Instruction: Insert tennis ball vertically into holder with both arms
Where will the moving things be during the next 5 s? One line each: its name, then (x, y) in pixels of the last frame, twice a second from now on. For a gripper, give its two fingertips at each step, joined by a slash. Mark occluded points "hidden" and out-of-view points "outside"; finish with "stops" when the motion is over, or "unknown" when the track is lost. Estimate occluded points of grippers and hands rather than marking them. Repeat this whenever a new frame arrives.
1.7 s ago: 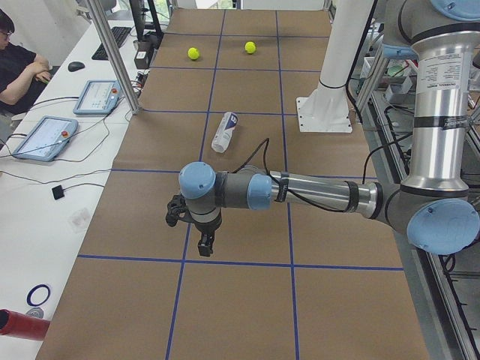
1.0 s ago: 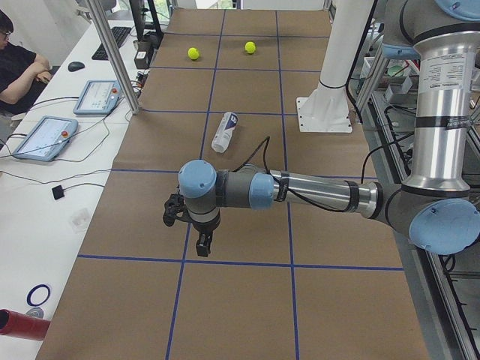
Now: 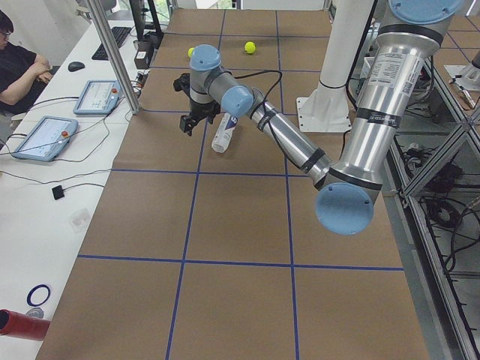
clear tennis ball can: (224, 132) (224, 132) (224, 132) (224, 132) (224, 132) (224, 132) (224, 132) (224, 132) (225, 129) (225, 126) (227, 114)
robot's left gripper: (189, 137)/(209, 126) (214, 101)/(234, 98) (216, 98)/(234, 98) (215, 99)/(232, 102) (218, 104)/(235, 107) (220, 108)/(237, 111) (220, 111)/(237, 115) (222, 114)/(238, 117) (223, 115)/(239, 119) (224, 116)/(239, 118) (224, 98)/(237, 100)

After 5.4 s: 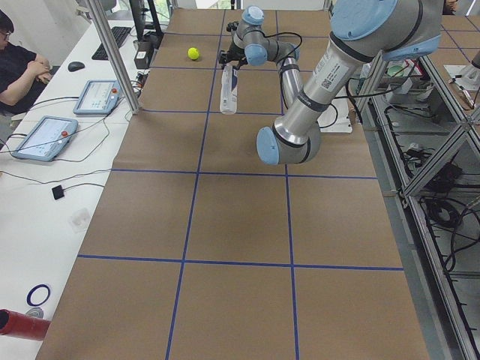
clear tennis ball can: (229, 88) (224, 81) (220, 78) (218, 87) (217, 95) (215, 102) stops
robot's left gripper: (223, 69)/(237, 70) (218, 53)/(231, 49) (210, 59)/(222, 52) (207, 79)/(220, 72) (207, 86)/(220, 79) (207, 88)/(220, 81) (208, 89)/(220, 82) (208, 90)/(222, 82) (209, 88)/(224, 79) (210, 77)/(226, 68) (203, 94)/(220, 84)
robot's right gripper: (233, 11)/(234, 5) (233, 10)/(234, 5) (233, 10)/(233, 4) (233, 10)/(233, 4) (233, 10)/(233, 4) (233, 10)/(234, 4) (233, 10)/(234, 4) (233, 10)/(234, 4) (232, 10)/(233, 4) (229, 9)/(229, 3) (223, 8)/(224, 3)

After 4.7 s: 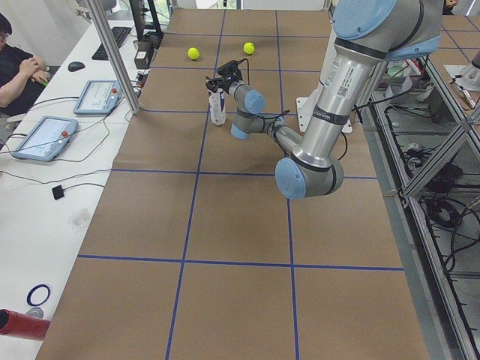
yellow tennis ball: (249, 49) (249, 49) (249, 49) (249, 49) (249, 49) (249, 49) (249, 49) (248, 48) (245, 46) (239, 42) (231, 38)
robot's left gripper: (207, 78)/(224, 69) (204, 108)/(220, 97) (207, 125)/(221, 111) (206, 127)/(220, 114) (206, 127)/(220, 114) (206, 129)/(220, 116) (206, 131)/(220, 117) (206, 131)/(219, 117) (205, 126)/(218, 112) (214, 124)/(228, 112) (221, 123)/(235, 113)
robot's right gripper: (226, 8)/(226, 2) (223, 11)/(225, 6) (226, 29)/(229, 23) (239, 44)/(240, 38) (245, 48)/(245, 41) (246, 50)/(245, 43) (248, 53)/(247, 46) (249, 54)/(248, 48) (246, 51)/(245, 46) (236, 44)/(236, 41) (230, 41)/(230, 38)

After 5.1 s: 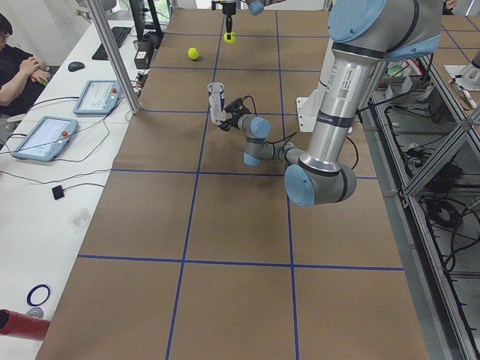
yellow tennis ball: (229, 38) (225, 36) (223, 35) (223, 35) (223, 35) (223, 35) (223, 35) (223, 35) (222, 36) (220, 39) (219, 43)
robot's left gripper: (222, 121)/(235, 112) (224, 119)/(237, 109) (222, 115)/(235, 106) (220, 115)/(233, 107) (218, 115)/(231, 107) (216, 114)/(229, 106) (214, 113)/(227, 105) (212, 114)/(226, 105) stops
robot's right gripper: (229, 40)/(229, 38) (224, 39)/(225, 36) (221, 38)/(223, 36) (221, 38)/(223, 36) (221, 38)/(223, 36) (222, 38)/(223, 36) (222, 38)/(223, 36) (221, 38)/(223, 36) (220, 38)/(222, 37) (219, 39)/(220, 38) (216, 40)/(219, 40)

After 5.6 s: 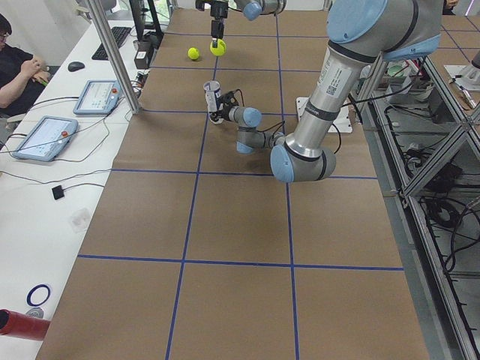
yellow tennis ball: (217, 48) (210, 63) (207, 71) (205, 79) (207, 89) (209, 99) (211, 106) stops
robot's right gripper: (214, 50)/(217, 50) (206, 66)/(209, 64) (200, 78)/(204, 76) (201, 81)/(204, 78) (201, 81)/(205, 78) (201, 81)/(207, 77) (202, 76)/(207, 72) (190, 51)/(192, 46) (187, 46)/(187, 39) (188, 49)/(186, 41) (192, 51)/(190, 43)

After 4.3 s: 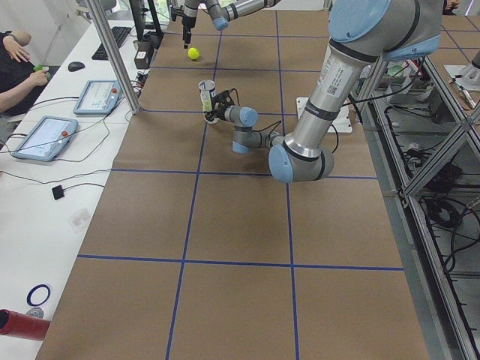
yellow tennis ball: (193, 53) (193, 53) (193, 53) (193, 53) (188, 49) (183, 45) (182, 38) (192, 51) (202, 64) (210, 76) (209, 80)
robot's right gripper: (186, 49)/(185, 41) (191, 50)/(189, 41) (194, 54)/(191, 45) (196, 58)/(193, 49) (194, 58)/(192, 51) (183, 48)/(182, 43) (183, 43)/(185, 40) (199, 63)/(202, 61) (208, 75)/(211, 72) (209, 79)/(211, 75) (208, 80)/(211, 76)

